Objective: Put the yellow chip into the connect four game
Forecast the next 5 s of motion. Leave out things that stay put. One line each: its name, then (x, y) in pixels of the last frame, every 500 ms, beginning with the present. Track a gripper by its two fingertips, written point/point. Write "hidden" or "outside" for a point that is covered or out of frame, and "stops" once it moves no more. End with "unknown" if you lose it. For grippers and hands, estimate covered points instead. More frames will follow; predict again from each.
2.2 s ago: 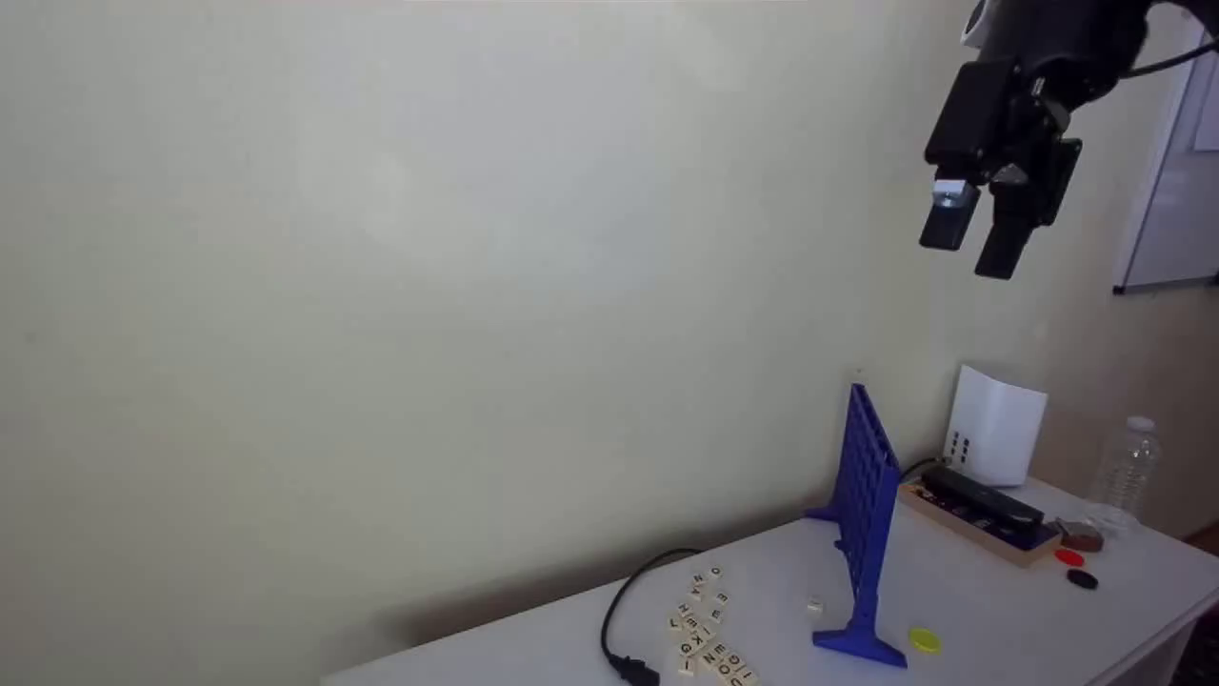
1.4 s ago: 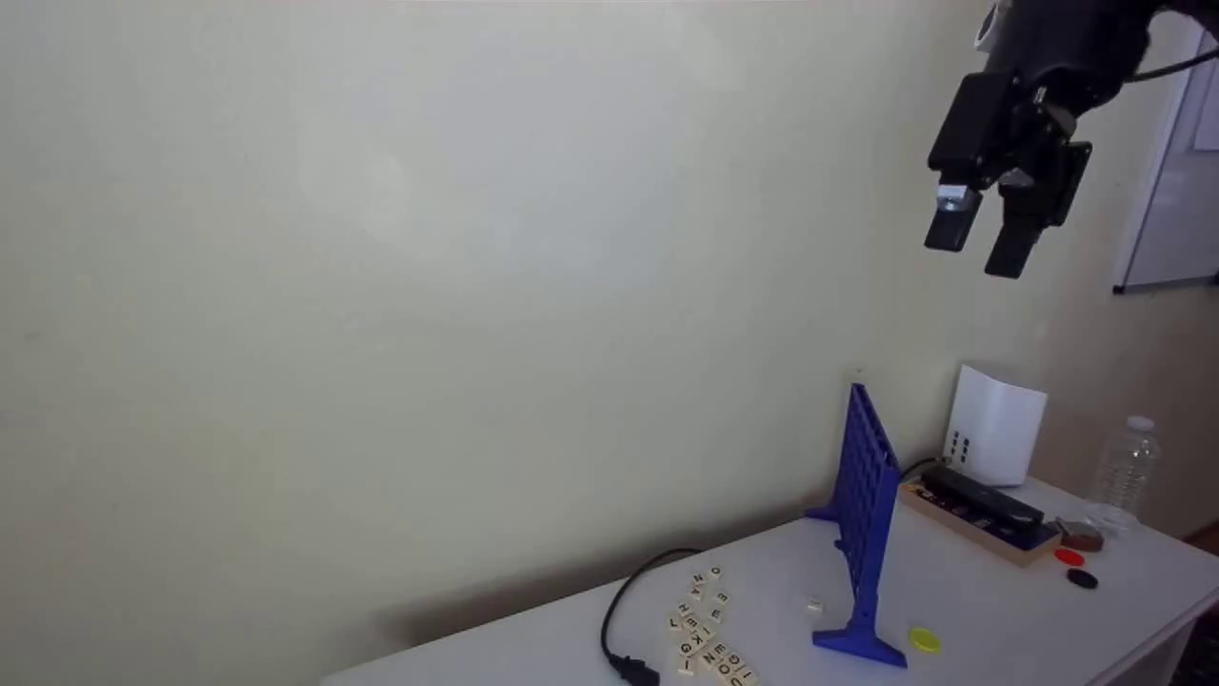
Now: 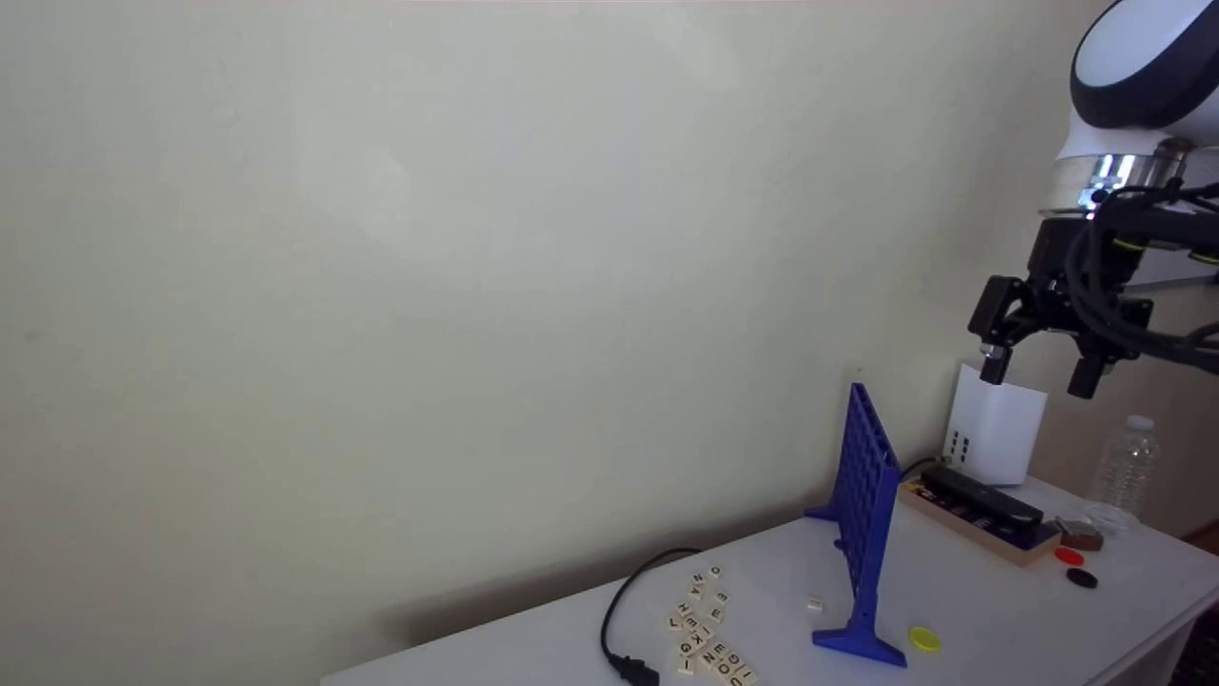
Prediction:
gripper: (1077, 395)/(994, 382) (1092, 418)/(1007, 405) (1094, 446)/(1007, 435) (1104, 520)/(1017, 509) (1070, 559)/(986, 546) (1070, 562)/(986, 549) (1034, 579)/(956, 569) (1009, 599)/(935, 591) (984, 616)/(912, 609) (970, 622)/(900, 616) (960, 625)/(892, 620)

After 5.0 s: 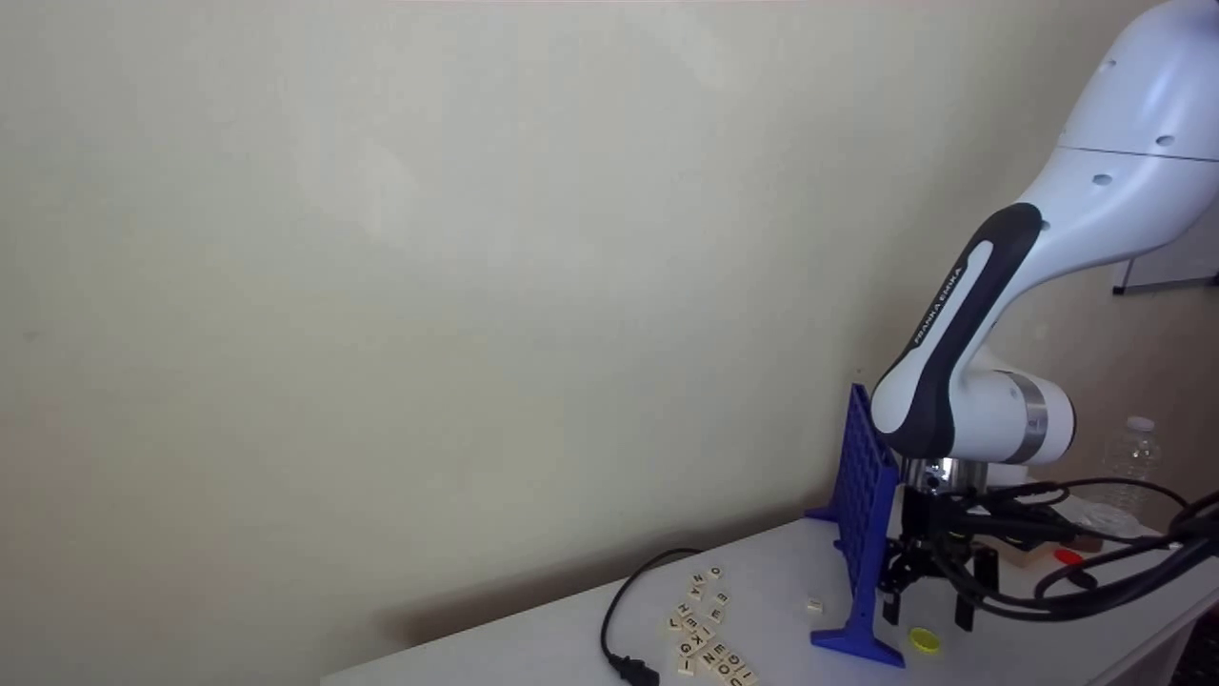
yellow chip: (924, 640) (924, 640) (924, 640) (921, 640) (921, 640) (925, 640) (931, 640) (942, 639) (958, 637) stops
gripper: (960, 625)/(892, 620) (952, 631)/(890, 627) (931, 634)/(902, 632) (938, 632)/(892, 629) (947, 632)/(891, 630) (929, 633)/(905, 634) (915, 632)/(912, 632) (935, 629)/(901, 629) (948, 620)/(886, 620) (962, 617)/(902, 620) (974, 613)/(918, 623)

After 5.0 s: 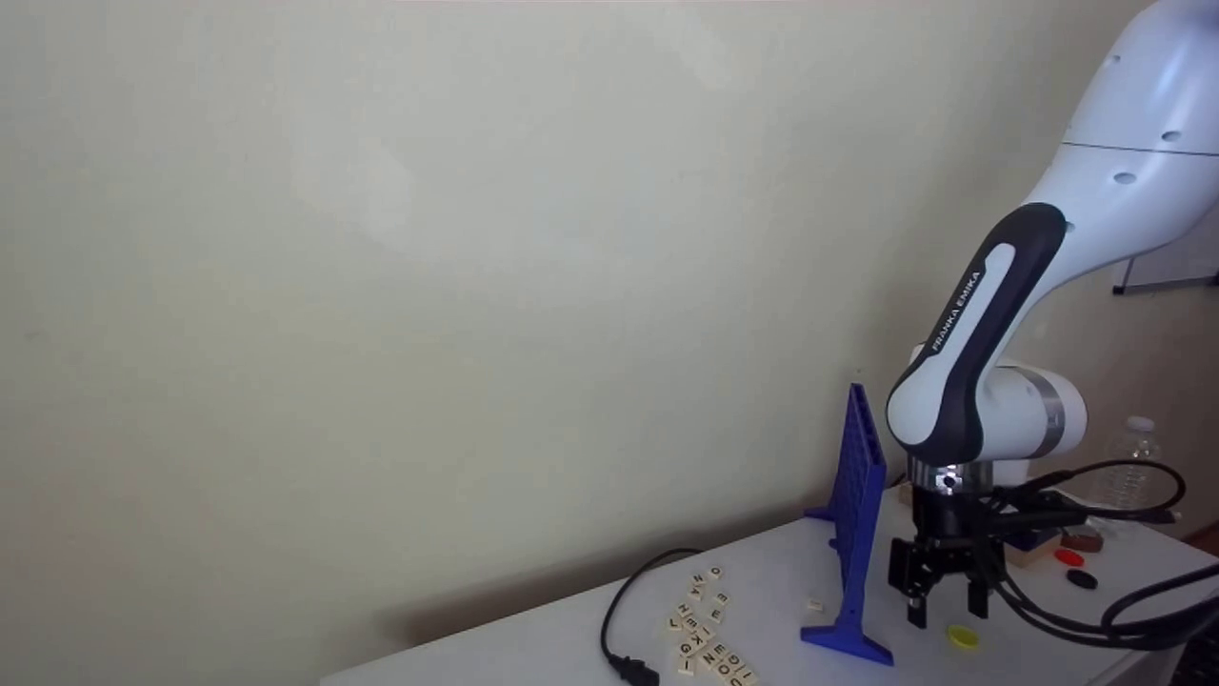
yellow chip: (962, 636) (962, 636) (962, 636) (958, 636) (954, 636) (965, 620) (975, 592) (978, 540) (941, 494) (921, 472) (916, 456)
gripper: (974, 613)/(918, 623) (972, 624)/(924, 636) (972, 627)/(932, 638) (956, 627)/(935, 634) (954, 626)/(935, 631) (960, 616)/(942, 621) (979, 582)/(960, 586) (978, 528)/(961, 533) (938, 479)/(923, 485) (916, 459)/(904, 465) (915, 444)/(903, 450)

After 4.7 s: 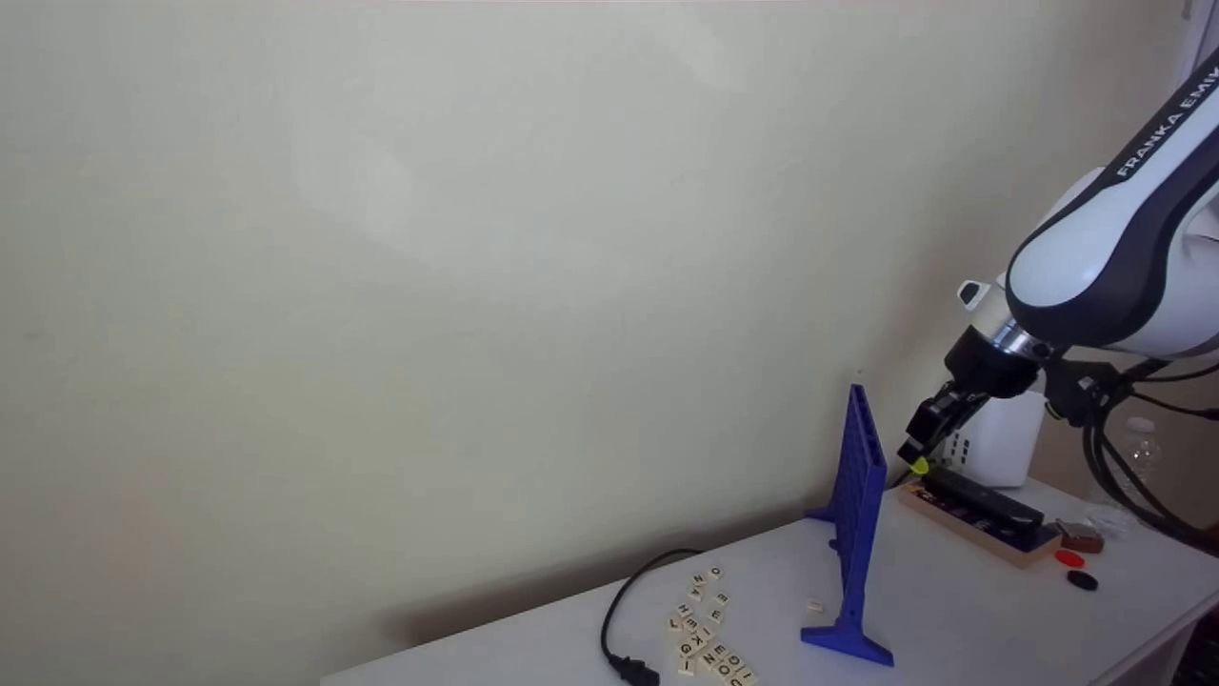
yellow chip: (918, 463) (914, 451) (914, 447) (911, 441) (904, 431) (892, 421) (880, 417) (878, 412) (880, 407) stops
gripper: (915, 450)/(903, 456) (912, 439)/(901, 444) (913, 434)/(902, 439) (910, 429)/(899, 434) (905, 421)/(895, 425) (889, 410)/(881, 415) (878, 405)/(873, 409) (877, 402)/(872, 405) (878, 397)/(873, 400) (881, 390)/(876, 392) (882, 386)/(877, 387)

